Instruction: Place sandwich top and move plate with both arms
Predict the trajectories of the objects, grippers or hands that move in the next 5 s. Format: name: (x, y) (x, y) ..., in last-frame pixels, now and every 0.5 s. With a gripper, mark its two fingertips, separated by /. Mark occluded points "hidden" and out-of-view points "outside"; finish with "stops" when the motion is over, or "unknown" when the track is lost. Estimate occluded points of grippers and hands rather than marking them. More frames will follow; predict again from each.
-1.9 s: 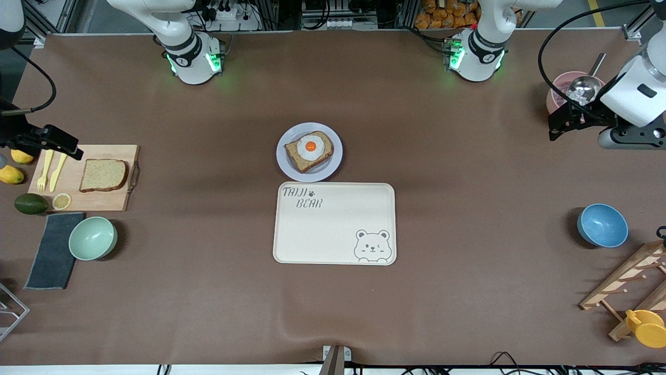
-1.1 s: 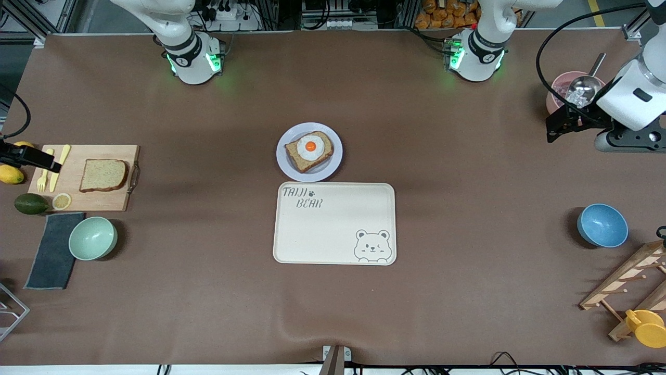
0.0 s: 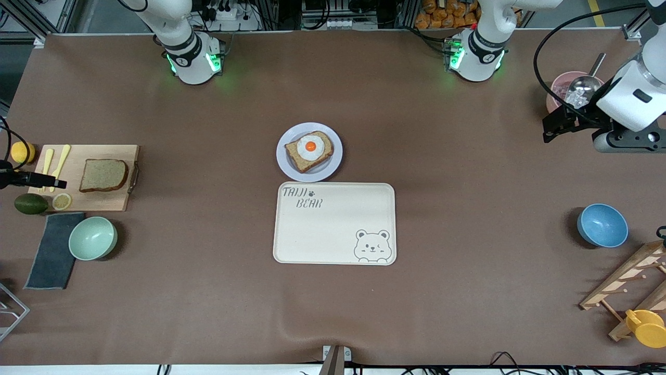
plain bread slice: (104, 175) (104, 175) (104, 175) (104, 175) (104, 175) (105, 175) (109, 176) (116, 178) (134, 180) (155, 183) (172, 184)
robot's right gripper: (43, 184)/(65, 185) (50, 184)/(71, 183) (66, 183)/(82, 182) (77, 183)/(89, 182) (80, 181)/(90, 180) (86, 181)/(88, 181) (89, 182)/(90, 182) (93, 184)/(94, 184) (112, 187)/(113, 187) (141, 191)/(142, 191) (149, 192)/(150, 192)

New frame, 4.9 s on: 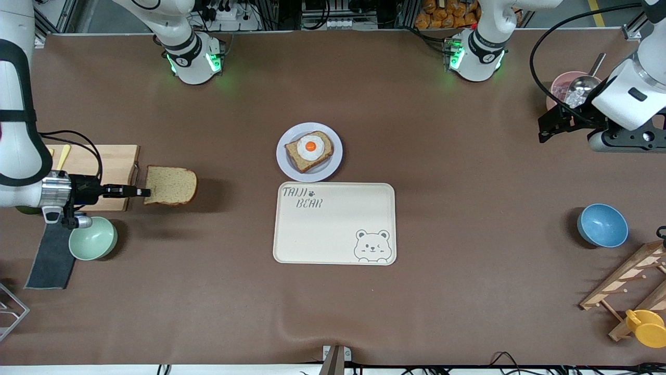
plain bread slice: (171, 185) (187, 184) (229, 187) (259, 179) (281, 169) (295, 158) (310, 147) stops
robot's left gripper: (542, 140)/(586, 141) (542, 140)/(586, 141) (545, 140)/(589, 141) (545, 140)/(589, 141) (539, 143)/(583, 144) (541, 144)/(584, 144) (547, 145)/(591, 144) (552, 145)/(596, 144) (551, 144)/(594, 144) (522, 143)/(563, 143) (489, 158)/(528, 159)
robot's right gripper: (149, 192)/(149, 192) (164, 192)/(165, 192) (210, 194)/(211, 194) (235, 186)/(236, 186) (262, 173)/(263, 173) (273, 163)/(274, 163) (297, 146)/(298, 146) (294, 147)/(295, 147) (285, 152)/(294, 151) (273, 150)/(291, 149) (207, 148)/(226, 148)

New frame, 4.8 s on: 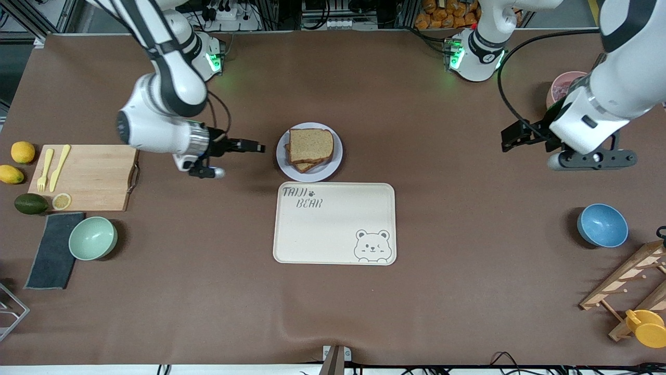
robot's left gripper: (504, 149)/(544, 148) (449, 168)/(486, 170) (413, 184)/(442, 186) (424, 189)/(447, 195) (405, 173)/(418, 181) (379, 164)/(387, 171) (369, 153)/(376, 161) (357, 150)/(363, 159) (344, 149)/(349, 157) (339, 149)/(343, 156) (338, 150)/(341, 156)
robot's right gripper: (244, 148)/(263, 148) (173, 150)/(194, 151) (128, 157)/(152, 154) (72, 146)/(102, 142) (44, 152)/(81, 148) (44, 163)/(83, 159) (30, 154)/(71, 153) (22, 152)/(65, 151) (31, 149)/(73, 149) stops

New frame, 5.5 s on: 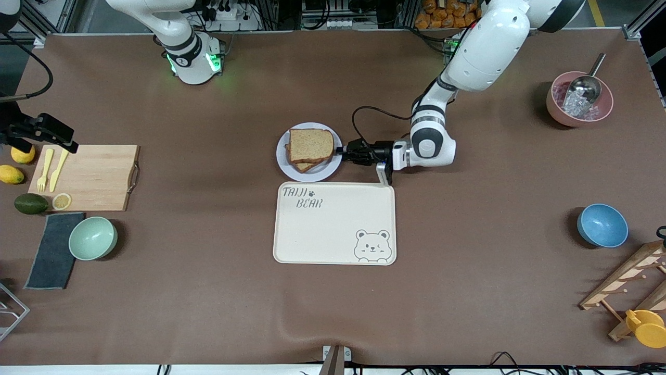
plain bread slice: (311, 145) (310, 144) (309, 143) (302, 145) (294, 142) (289, 137) (287, 142) (294, 156) (316, 178) (329, 189) (339, 203)
round white plate: (309, 152) (309, 151) (308, 150) (301, 152) (294, 149) (289, 144) (287, 148) (294, 161) (317, 183) (329, 194) (339, 207)
toast with fried egg: (309, 151) (308, 150) (307, 148) (301, 150) (293, 147) (288, 142) (286, 147) (293, 161) (316, 182) (328, 192) (338, 207)
robot's left gripper: (337, 151)/(339, 155) (338, 152)/(339, 154) (338, 152)/(338, 153) (331, 153)/(331, 153) (323, 149)/(323, 149) (319, 144)/(319, 144) (319, 147)/(319, 147) (326, 159)/(326, 159) (352, 179)/(352, 179) (368, 189)/(368, 189) (373, 200)/(373, 200)
robot's right gripper: (32, 149)/(74, 149) (35, 145)/(77, 145) (36, 145)/(78, 145) (38, 145)/(79, 145) (41, 149)/(82, 149) (42, 149)/(83, 149) (44, 151)/(85, 151) (45, 152)/(85, 153) (45, 153)/(85, 154) stops

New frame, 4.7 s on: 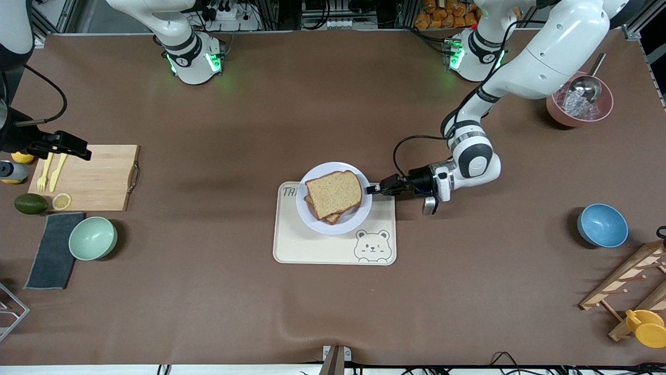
plain bread slice: (334, 194) (342, 209) (348, 219) (350, 218) (353, 219) stops
round white plate: (334, 198) (342, 213) (347, 223) (350, 222) stops
toast with fried egg: (333, 197) (341, 212) (347, 222) (349, 221) stops
robot's left gripper: (369, 192)/(369, 192) (376, 205)/(377, 205) (381, 214)/(381, 214) (383, 214)/(383, 214) (385, 215)/(386, 216) (393, 216)/(394, 216) (394, 217)/(395, 214) (403, 215)/(412, 212) (447, 203)/(476, 204) (497, 167)/(538, 169) (537, 147)/(582, 145)
robot's right gripper: (49, 155)/(88, 156) (49, 156)/(89, 156) (53, 157)/(92, 158) (55, 158)/(93, 159) (56, 159)/(94, 160) (52, 159)/(90, 160) (51, 161)/(89, 162) (42, 163)/(81, 165) (30, 158)/(71, 160) stops

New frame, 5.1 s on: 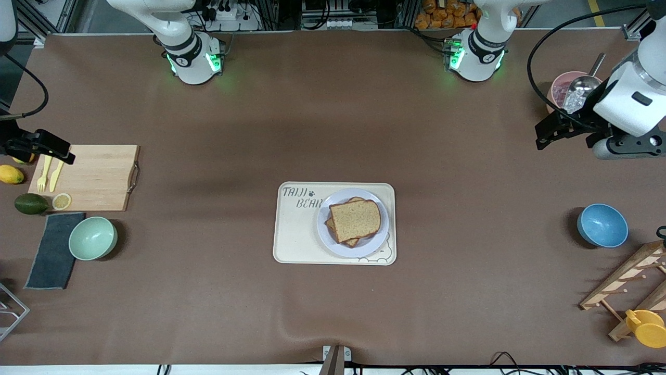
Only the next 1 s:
robot's left gripper: (540, 146)/(585, 144) (539, 136)/(583, 133) (540, 126)/(584, 123)

